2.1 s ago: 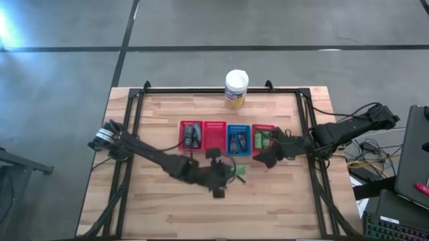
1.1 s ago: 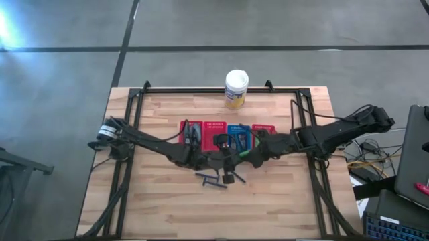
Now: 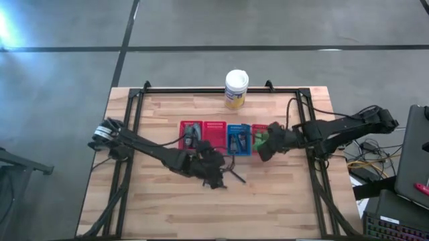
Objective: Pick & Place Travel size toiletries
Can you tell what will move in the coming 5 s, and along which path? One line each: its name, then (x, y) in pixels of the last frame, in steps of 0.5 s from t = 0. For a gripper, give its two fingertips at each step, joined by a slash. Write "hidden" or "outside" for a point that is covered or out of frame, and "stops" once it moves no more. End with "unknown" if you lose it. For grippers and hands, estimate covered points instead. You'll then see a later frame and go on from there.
blue disposable razor: hidden (207, 176) (207, 176) (207, 176) (207, 176) hidden hidden hidden hidden (212, 157) (213, 140)
robot's left gripper: (221, 155)/(226, 168) (205, 159)/(212, 171) (198, 168)/(202, 180) (204, 170)/(202, 183) (214, 170)/(213, 179) (216, 171)/(215, 180) (215, 171)/(214, 178) (212, 172)/(212, 176) (212, 171)/(212, 171) (221, 156)/(221, 157) (216, 129)/(216, 129)
robot's right gripper: (261, 148)/(263, 147) (266, 133)/(270, 130) (262, 145)/(270, 136) (257, 149)/(267, 136) (258, 148)/(267, 138) (258, 147)/(267, 137) (259, 147)/(267, 138) (259, 146)/(266, 138) (259, 148)/(267, 139) (256, 146)/(263, 138) (236, 150)/(238, 141)

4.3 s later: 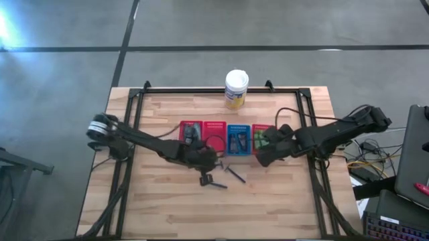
blue disposable razor: (211, 163) (212, 147) (214, 134) (216, 136) (216, 135) hidden hidden hidden hidden hidden (213, 139)
robot's left gripper: (215, 165)/(215, 166) (219, 132)/(219, 133) (216, 130)/(216, 130) (218, 132)/(218, 133) (218, 131)/(218, 132) (208, 123)/(208, 123) (219, 131)/(220, 131) (214, 131)/(216, 131) (221, 134)/(227, 137) (218, 182)/(217, 190) (215, 179)/(213, 187)
robot's right gripper: (259, 147)/(267, 139) (245, 151)/(249, 142) (227, 148)/(230, 138) (216, 144)/(219, 135) (219, 144)/(223, 136) (248, 129)/(256, 122) (250, 130)/(259, 122) (251, 133)/(260, 125) (252, 134)/(259, 127) (253, 140)/(261, 130) (253, 142)/(261, 132)

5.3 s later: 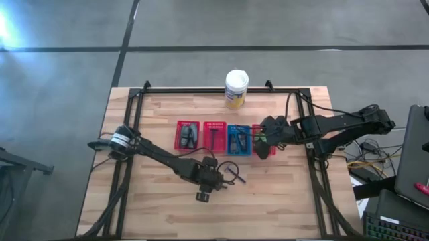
blue disposable razor: (214, 184) hidden hidden hidden hidden hidden (220, 139) stops
robot's left gripper: (215, 178)/(214, 185) (218, 177)/(218, 177) (222, 134)/(222, 134) (215, 133)/(216, 133) (218, 133)/(224, 134) (243, 172)/(242, 178) (240, 175)/(236, 180) (238, 172)/(234, 177) (234, 174)/(233, 176) (236, 172)/(236, 173) (226, 129)/(227, 129)
robot's right gripper: (253, 142)/(261, 132) (262, 132)/(269, 125) (268, 127)/(277, 120) (267, 129)/(277, 121) (268, 129)/(277, 122) (270, 130)/(279, 122) stops

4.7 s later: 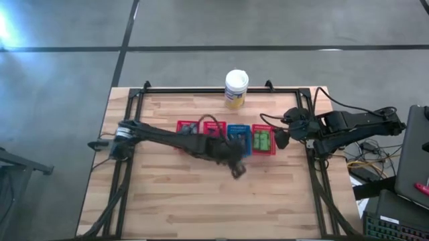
robot's left gripper: (240, 158)/(240, 158) (220, 129)/(221, 129) (214, 130)/(214, 130) (212, 133)/(216, 133) (225, 128)/(230, 131) (230, 155)/(233, 160) (210, 108)/(213, 111) (152, 63)/(157, 65) (150, 76)/(154, 77) (150, 81)/(154, 83) (140, 97)/(143, 99)
robot's right gripper: (272, 129)/(281, 122) (272, 129)/(281, 120) (272, 129)/(281, 120) (272, 128)/(281, 120) (270, 136)/(278, 125) (257, 157)/(255, 147) (241, 115)/(246, 108) (256, 83)/(262, 81) (260, 80)/(267, 77) (264, 81)/(269, 79) (282, 93)/(285, 91)

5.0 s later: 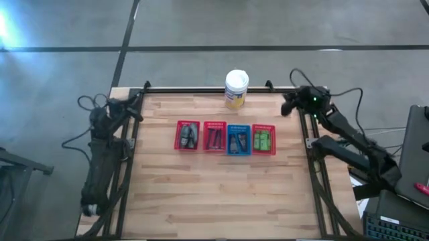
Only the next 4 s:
robot's right gripper: (282, 93)/(285, 91) (282, 111)/(283, 109) (299, 96)/(301, 95) (310, 91)/(315, 89) stops

